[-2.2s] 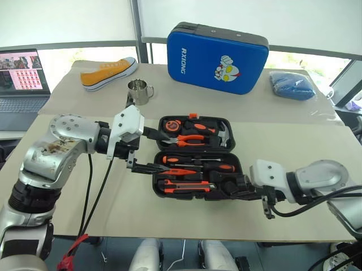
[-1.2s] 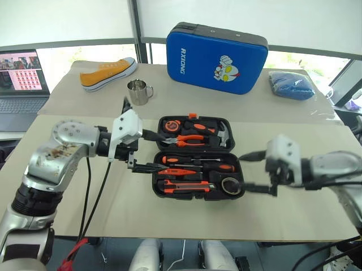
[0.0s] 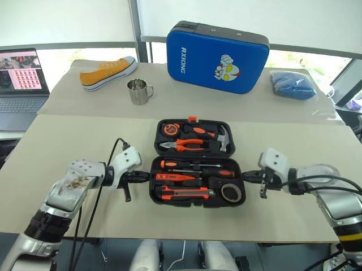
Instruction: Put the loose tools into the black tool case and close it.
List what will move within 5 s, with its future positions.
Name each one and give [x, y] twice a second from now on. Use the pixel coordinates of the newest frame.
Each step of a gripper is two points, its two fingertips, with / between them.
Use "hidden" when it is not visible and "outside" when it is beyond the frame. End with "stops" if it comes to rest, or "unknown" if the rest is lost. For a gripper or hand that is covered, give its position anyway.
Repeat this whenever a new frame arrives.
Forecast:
black tool case: [196, 164] [197, 177] [196, 184] [197, 183] [197, 181] [198, 163] [199, 159] [195, 168] [192, 178] [187, 186] [193, 180]
black tape roll: [231, 193] [233, 209] [233, 215] [234, 216] [235, 214] [235, 197] [233, 197] hidden hidden hidden hidden
left gripper: [151, 175]/[151, 178] [150, 185]/[149, 190] [144, 174]/[147, 182] [156, 153]/[158, 157] [157, 155]/[158, 158] [157, 143]/[158, 146] [156, 142]/[157, 145] [145, 141]/[149, 147] [134, 141]/[140, 150] [137, 148]/[141, 156] [151, 148]/[153, 153]
right gripper: [241, 174]/[242, 178] [244, 189]/[245, 193] [251, 181]/[247, 190] [240, 151]/[233, 158] [235, 157]/[232, 160] [238, 142]/[235, 146] [239, 143]/[236, 147] [237, 171]/[236, 174] [236, 199]/[235, 201] [229, 219]/[228, 221] [237, 204]/[236, 206]

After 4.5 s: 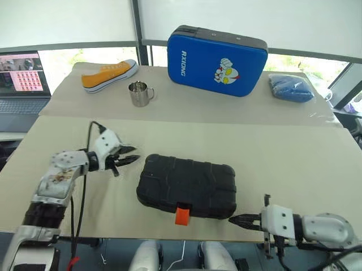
black tool case: [187, 186] [193, 180] [198, 175] [199, 173] [200, 174] [200, 174] [202, 174] [202, 174] [203, 174] [201, 173] [201, 172]
left gripper: [137, 148]/[141, 156] [151, 148]/[153, 153] [166, 147]/[166, 150] [192, 169]/[192, 171] [194, 165]/[193, 168] [195, 165]/[194, 168] stops
right gripper: [229, 219]/[228, 221] [237, 204]/[236, 206] [244, 189]/[244, 191] [237, 188]/[236, 190] [221, 194]/[221, 196] [221, 192]/[221, 194] [222, 186]/[222, 189] [227, 182]/[228, 184] [232, 190]/[232, 192] [228, 192]/[227, 194] [224, 188]/[223, 191]

